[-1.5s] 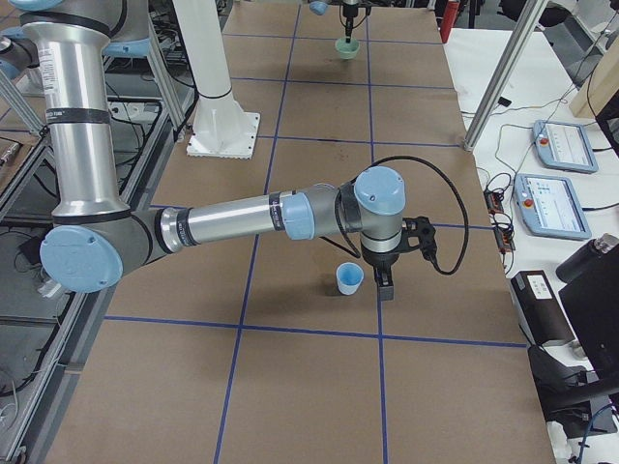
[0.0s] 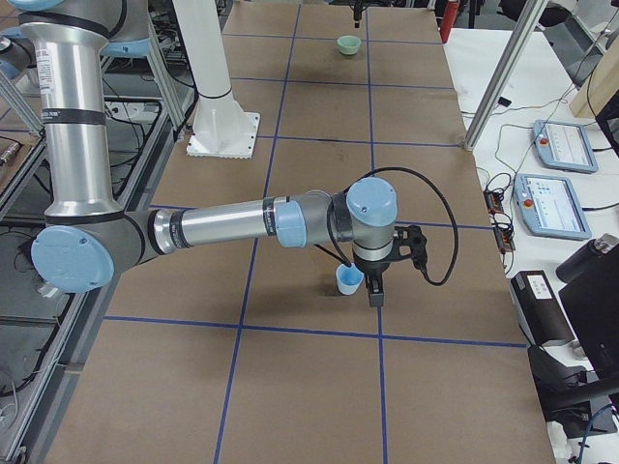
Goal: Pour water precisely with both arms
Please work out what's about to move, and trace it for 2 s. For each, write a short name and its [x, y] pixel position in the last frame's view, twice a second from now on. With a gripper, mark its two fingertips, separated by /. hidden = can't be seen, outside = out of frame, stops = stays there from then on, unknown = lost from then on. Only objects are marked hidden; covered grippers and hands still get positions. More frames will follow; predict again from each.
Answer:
robot's left gripper: [357, 21]/[355, 29] outside/[356, 4] outside stops
robot's right gripper: [369, 266]/[374, 300] [360, 270]/[363, 304] [359, 272]/[361, 306] [353, 278]/[355, 313] [353, 281]/[354, 316]

